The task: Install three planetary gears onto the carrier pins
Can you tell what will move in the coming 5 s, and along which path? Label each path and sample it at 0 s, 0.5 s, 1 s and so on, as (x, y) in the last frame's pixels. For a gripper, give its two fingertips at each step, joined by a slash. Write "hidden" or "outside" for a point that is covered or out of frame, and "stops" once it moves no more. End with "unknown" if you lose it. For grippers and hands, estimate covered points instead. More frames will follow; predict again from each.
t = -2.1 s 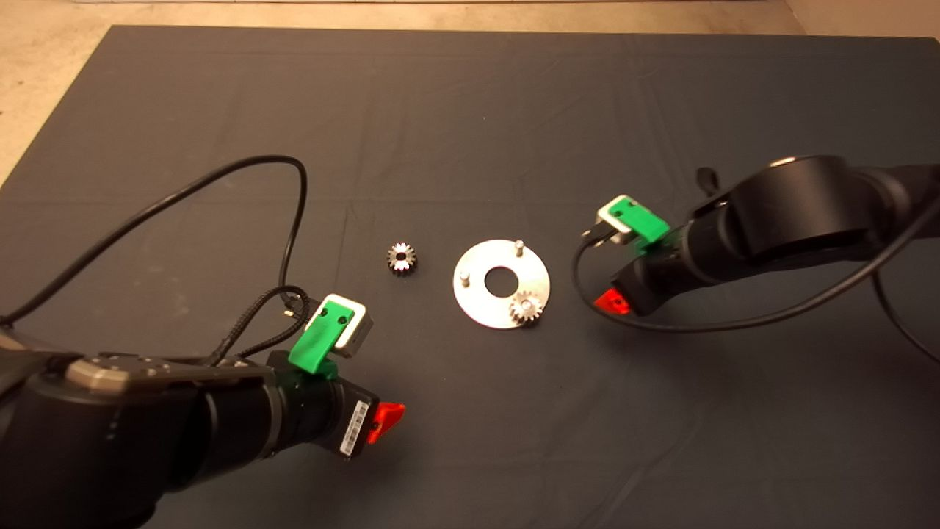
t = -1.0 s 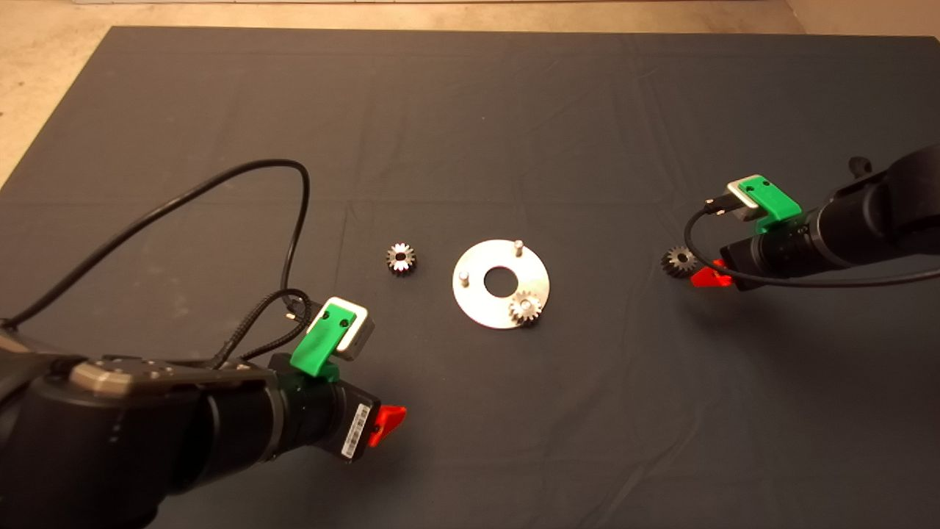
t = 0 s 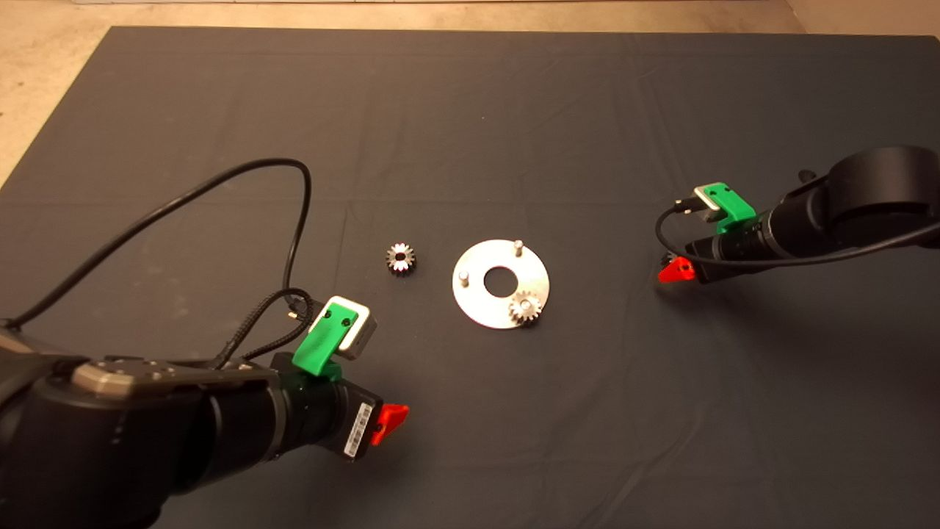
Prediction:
robot's right gripper: (666, 273)/(717, 261) (666, 274)/(716, 262) (659, 268)/(708, 257) (662, 272)/(703, 262) (664, 267)/(700, 260) (668, 268)/(698, 262) (670, 269)/(694, 264) (669, 268)/(690, 265) (670, 268)/(689, 264) (671, 268)/(688, 265) (664, 272)/(680, 268)

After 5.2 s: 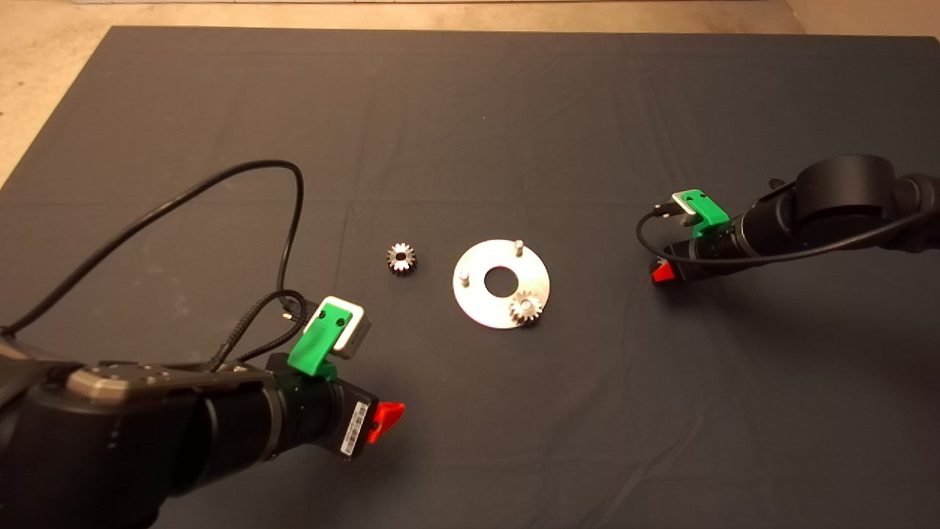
small steel gear: (665, 266) (625, 253) (584, 240) (546, 246) (531, 246) (526, 242) (520, 250) (519, 245) stops
robot's right gripper: (662, 273)/(678, 270) (660, 241)/(677, 236) (595, 245)/(610, 237) (548, 258)/(563, 247) (535, 255)/(549, 244) (524, 252)/(538, 242) stops

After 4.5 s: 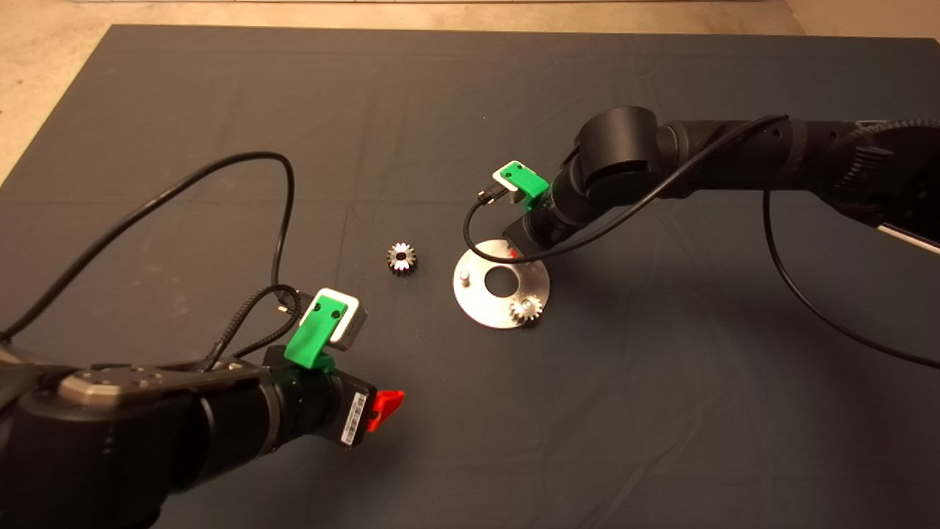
robot's right gripper: (517, 250)/(531, 240) (518, 250)/(531, 240) (517, 250)/(531, 240) (517, 256)/(532, 245) (515, 258)/(534, 244) (512, 260)/(538, 241) (509, 263)/(543, 240) (505, 268)/(541, 242) (500, 253)/(539, 227) (627, 269)/(670, 242) (665, 336)/(713, 307)

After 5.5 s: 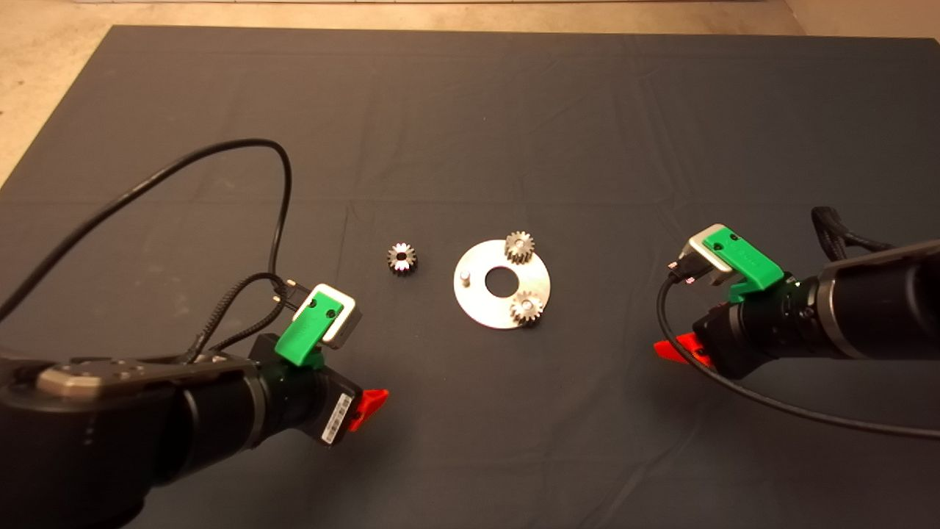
robot's left gripper: (321, 359)/(379, 391) (300, 345)/(355, 384) (291, 288)/(346, 319) (336, 267)/(385, 296) (344, 258)/(394, 285) (359, 251)/(409, 275) (366, 255)/(416, 277) (373, 253)/(422, 273) (378, 250)/(426, 270) stops

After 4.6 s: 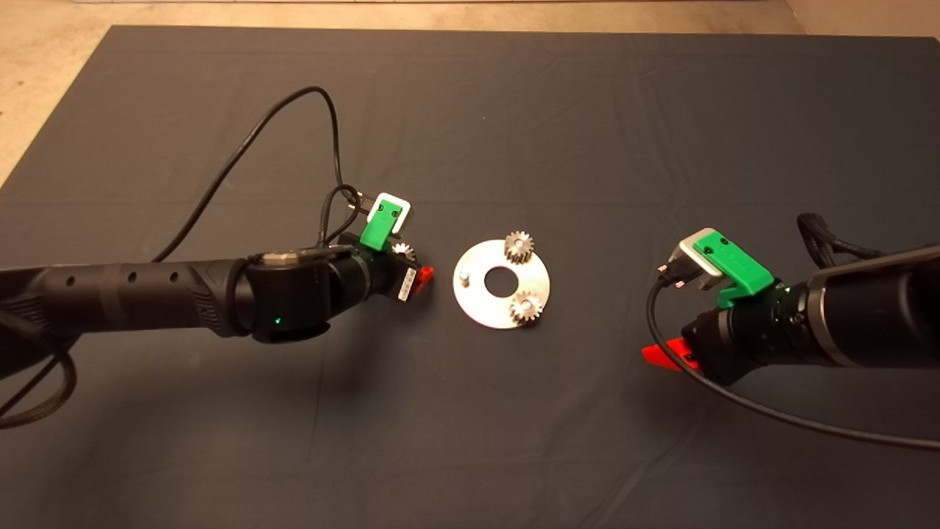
robot's left gripper: (379, 250)/(425, 269) (379, 248)/(425, 267) (383, 251)/(424, 268) (386, 255)/(421, 269) (388, 256)/(419, 268) (391, 256)/(415, 266) (392, 257)/(412, 265) (393, 259)/(411, 266) (390, 267)/(405, 274) (383, 281)/(398, 290) (394, 272)/(409, 281)

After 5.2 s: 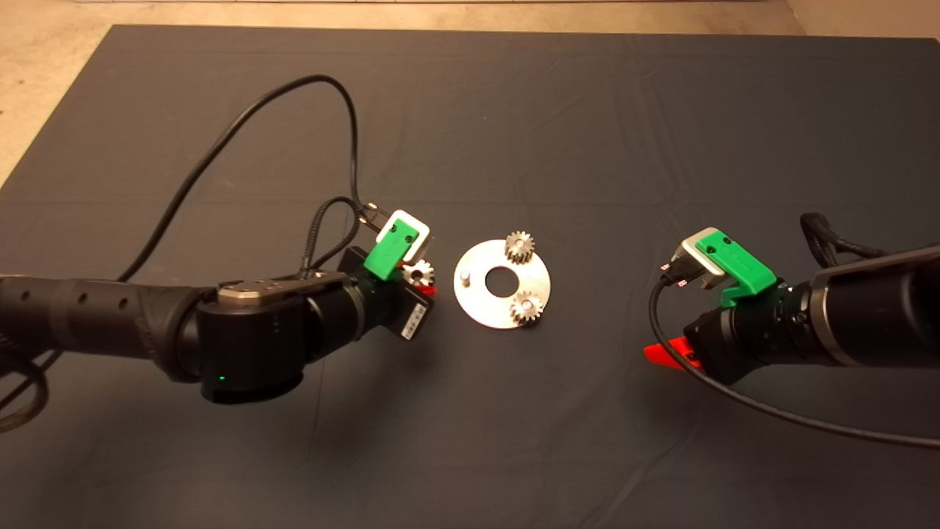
small steel gear: (420, 276) (444, 272) (444, 272) (450, 273) (455, 278) (457, 281) (460, 276) (464, 272) (467, 273) stops
robot's left gripper: (411, 274)/(426, 284) (431, 268)/(446, 278) (434, 269)/(448, 279) (442, 268)/(456, 278) (446, 279)/(461, 288) (446, 276)/(460, 285) (449, 270)/(462, 279) (453, 266)/(467, 275) (453, 266)/(467, 274) (462, 267)/(475, 276) (462, 268)/(476, 277)

